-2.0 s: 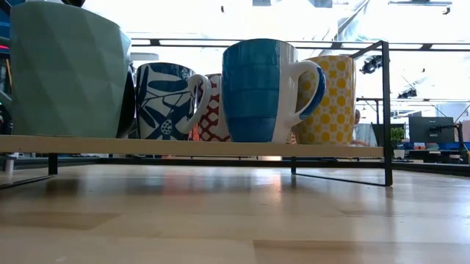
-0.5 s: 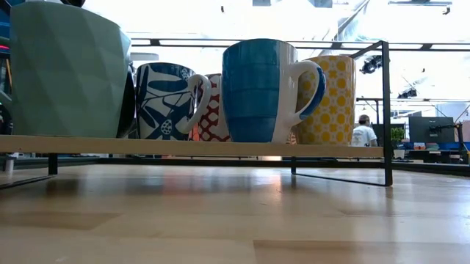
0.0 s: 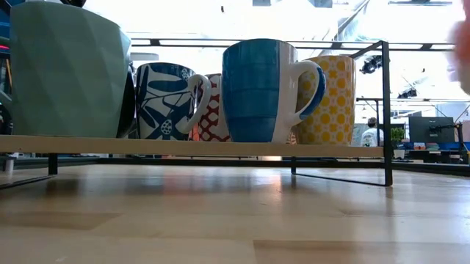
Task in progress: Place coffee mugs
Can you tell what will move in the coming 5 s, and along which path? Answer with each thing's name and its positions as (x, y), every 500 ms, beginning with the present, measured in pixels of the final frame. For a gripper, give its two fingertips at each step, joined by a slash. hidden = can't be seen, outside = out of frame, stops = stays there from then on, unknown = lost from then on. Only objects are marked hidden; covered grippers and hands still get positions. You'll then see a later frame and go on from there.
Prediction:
orange and white mug: (467, 48) hidden (211, 6) (172, 2) hidden hidden hidden hidden (286, 40) (314, 54) (359, 67)
robot's right gripper: outside outside (212, 6)/(212, 6) (191, 8)/(191, 8) outside outside outside outside outside (368, 66)/(368, 66) (410, 95)/(410, 95)

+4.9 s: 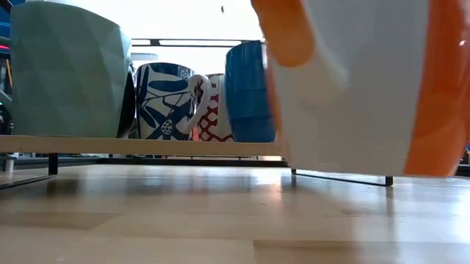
orange and white mug: (363, 62) (343, 85) (327, 105) (320, 114) (308, 114) (316, 114) stops
robot's right gripper: (416, 87)/(416, 87) (399, 117)/(399, 117) (383, 129)/(386, 129) (356, 128)/(380, 132) (305, 48)/(344, 62) outside outside outside outside outside outside

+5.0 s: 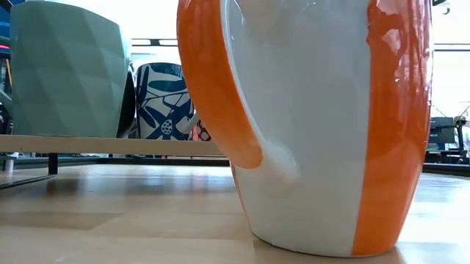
robot's left gripper: outside outside outside outside outside outside (251, 1)/outside (257, 18)/outside (251, 32)/(269, 1) (250, 45)/(269, 16) (245, 58)/(263, 31)

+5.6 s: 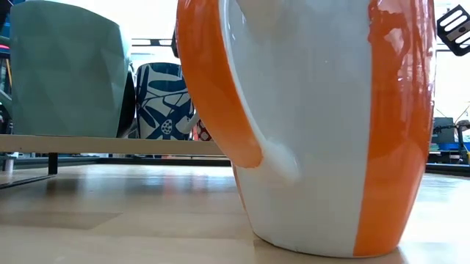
orange and white mug: (318, 114) (305, 111) (305, 111) (317, 58) (239, 24) (212, 36) (204, 49) (196, 60) (193, 67) (193, 72) (191, 76)
robot's left gripper: (258, 72)/(276, 52) (265, 78)/(282, 60) (271, 69)/(288, 48) (269, 87)/(269, 87) (222, 14)/(222, 14) (184, 29)/(184, 29) (171, 44)/(171, 44) (160, 60)/(160, 60) (171, 66)/(171, 66) (175, 68)/(177, 68) (174, 68)/(177, 68)

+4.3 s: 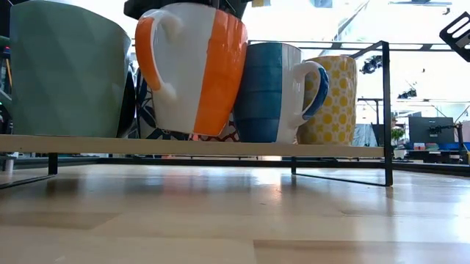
orange and white mug: (193, 69) (192, 76) (184, 77) (183, 78) stops
robot's left gripper: (174, 68)/(174, 68) (174, 68)/(177, 68) (173, 68)/(178, 68) (172, 64)/(179, 64) (177, 45)/(184, 43) (176, 19)/(183, 15) outside outside outside outside outside

